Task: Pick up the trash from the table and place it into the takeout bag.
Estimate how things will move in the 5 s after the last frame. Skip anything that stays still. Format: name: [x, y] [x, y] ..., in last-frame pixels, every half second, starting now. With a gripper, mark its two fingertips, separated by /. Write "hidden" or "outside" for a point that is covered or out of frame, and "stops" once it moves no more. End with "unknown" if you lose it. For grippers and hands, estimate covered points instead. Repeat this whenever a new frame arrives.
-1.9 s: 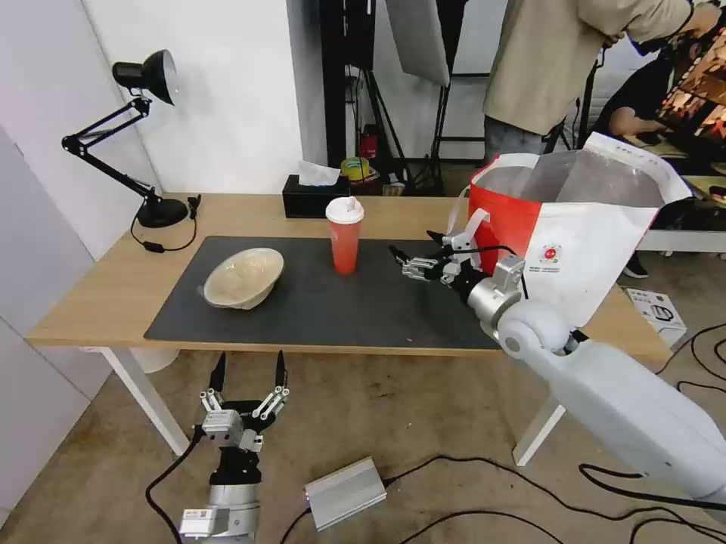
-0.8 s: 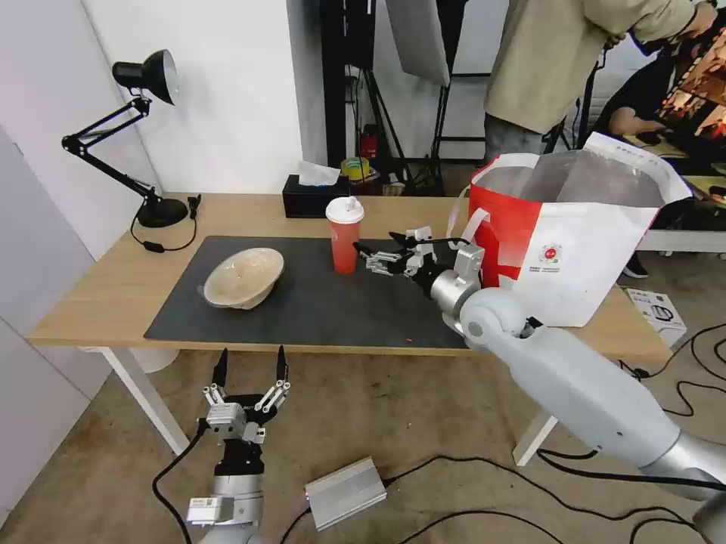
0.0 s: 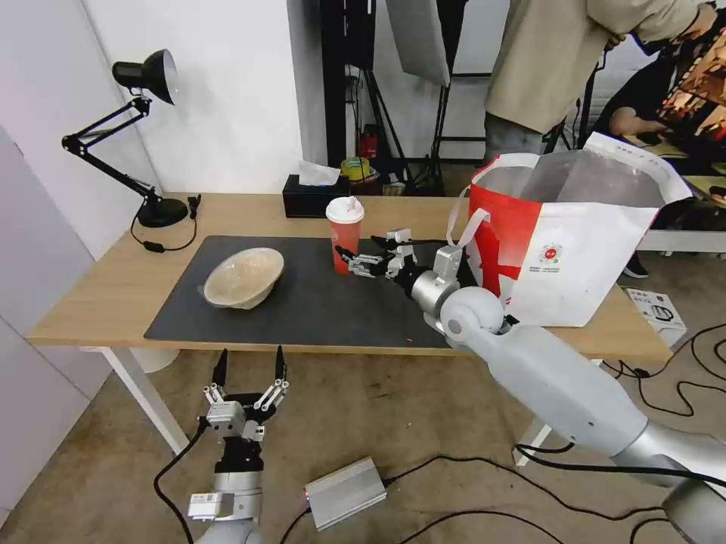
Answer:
robot's right gripper: [372, 238]/[337, 248] [368, 233]/[333, 242] [362, 232]/[328, 241] [369, 231]/[335, 240] [370, 231]/[337, 239] [366, 228]/[333, 236] [363, 228]/[331, 236] [364, 228]/[332, 236] [361, 228]/[329, 236] [359, 231]/[330, 239] [347, 233]/[336, 236]

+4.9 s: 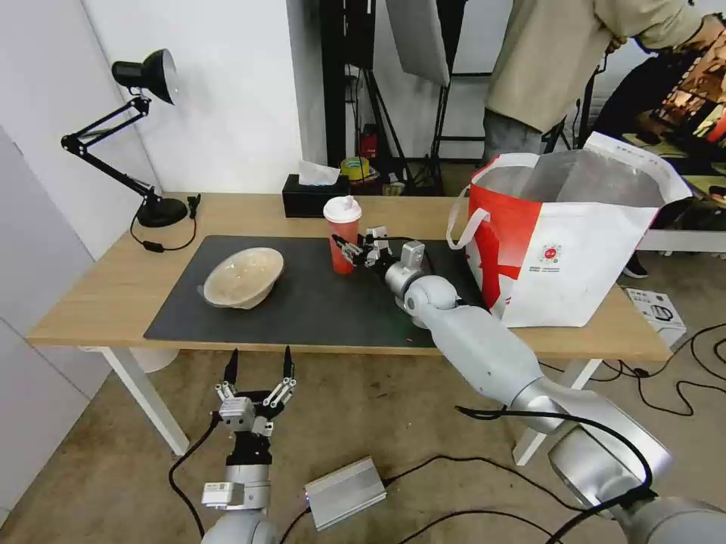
red cup with white lid: [343, 233] [345, 230] [345, 229] [352, 218] [367, 187] [382, 156] [397, 126] [443, 95] [486, 89] [527, 90] [568, 91]
robot's left gripper: [235, 353]/[289, 349] [236, 354]/[290, 350] [237, 354]/[290, 350] [238, 358]/[290, 355] [239, 362]/[290, 358] [245, 364]/[296, 361] [250, 371]/[301, 369] [250, 371]/[301, 371] [254, 370]/[304, 371] stops
robot's right gripper: [349, 233]/[334, 236] [343, 232]/[341, 233] [343, 231]/[342, 231] [349, 219]/[348, 219] [351, 197]/[350, 197] [354, 167]/[353, 168] [390, 130]/[389, 130] [437, 97]/[436, 98] [474, 98]/[474, 99] [530, 94]/[530, 94] [557, 100]/[557, 100]

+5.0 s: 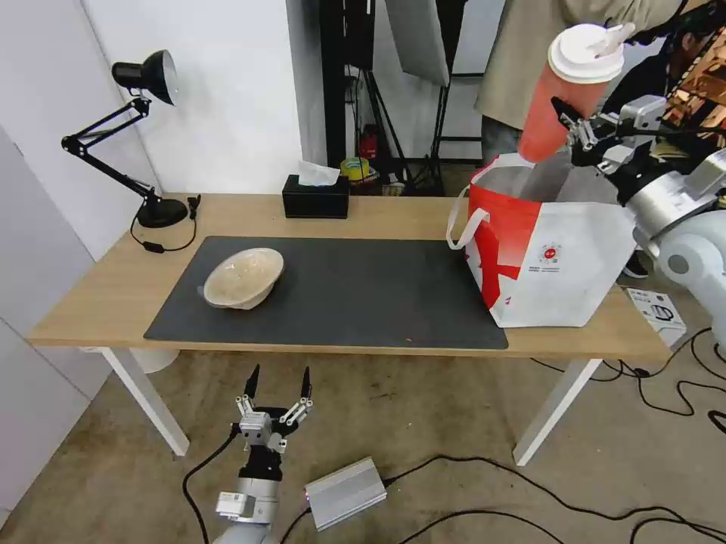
red cup with white lid: [568, 91] [572, 111] [569, 126] [565, 136] [557, 150] [557, 156] [564, 156] [572, 160] [577, 168] [582, 175] [581, 184]
robot's right gripper: [557, 100]/[557, 100] [567, 118]/[566, 118] [560, 136]/[559, 136] [558, 142]/[558, 142] [564, 143]/[548, 149] [559, 144]/[549, 149] [563, 149]/[557, 152] [569, 147]/[559, 154] [582, 130]/[544, 156] [590, 131]/[540, 166] [585, 139]/[539, 175]

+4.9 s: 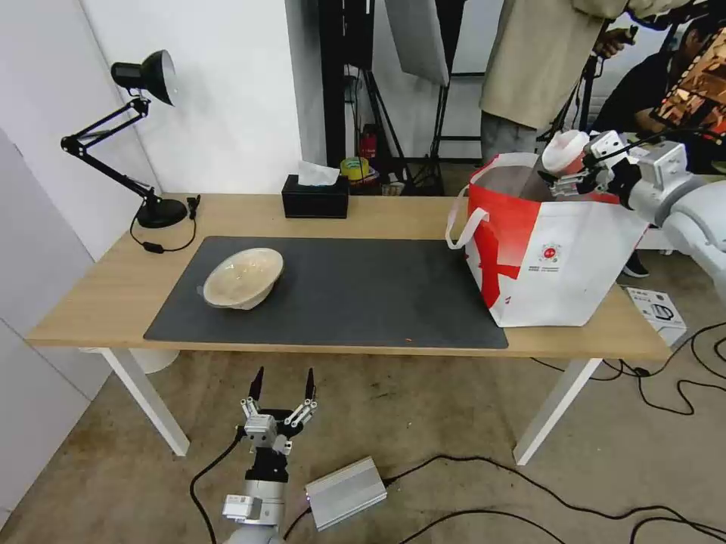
red cup with white lid: [586, 181] [558, 197] hidden hidden hidden hidden hidden hidden hidden hidden hidden
robot's left gripper: [263, 371]/[313, 372] [262, 371]/[313, 371] [263, 370]/[313, 371] [264, 371]/[314, 372] [264, 371]/[315, 372] [264, 372]/[314, 374] [256, 367]/[307, 367] [245, 366]/[296, 364] [233, 367]/[286, 363] stops
robot's right gripper: [589, 136]/[541, 171] [572, 144]/[533, 186] [568, 144]/[535, 192] [574, 140]/[540, 190] [595, 120]/[549, 169] [609, 103]/[552, 150] [603, 82]/[537, 123] [574, 86]/[510, 122] [556, 100]/[494, 133] [564, 120]/[501, 151] [591, 163]/[523, 186]

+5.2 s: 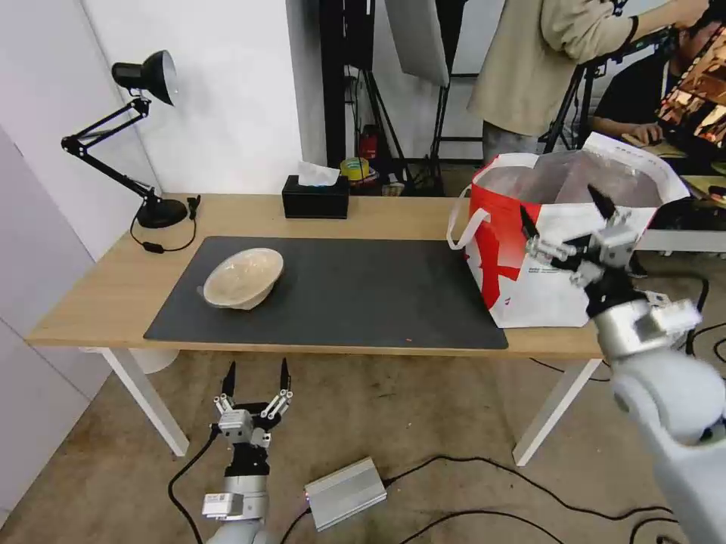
robot's left gripper: [233, 366]/[286, 362] [228, 360]/[283, 356] [213, 356]/[272, 353] [205, 357]/[266, 354] [199, 357]/[260, 352] [197, 356]/[259, 352] [196, 355]/[259, 351] [188, 349]/[252, 345] [179, 329]/[245, 326] [175, 305]/[241, 308] [180, 290]/[241, 298]
robot's right gripper: [591, 192]/[523, 211] [575, 249]/[507, 263] [561, 279]/[495, 295] [548, 310]/[484, 326] [540, 322]/[477, 339] stops

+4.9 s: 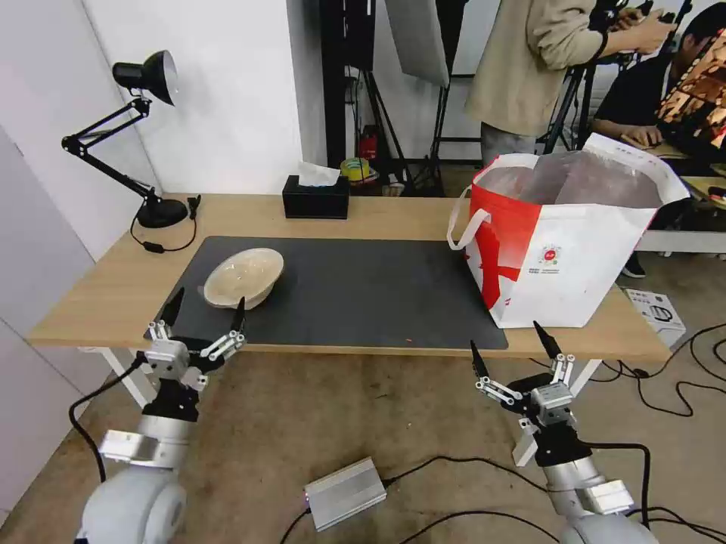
robot's left gripper: [181, 293]/[244, 301] [189, 291]/[241, 291] [202, 286]/[248, 282] [202, 270]/[253, 286] [205, 265]/[256, 289] [222, 255]/[268, 286] [242, 256]/[283, 292] [249, 263]/[283, 302] [231, 261]/[263, 301] [231, 267]/[262, 304] [233, 281]/[261, 317]

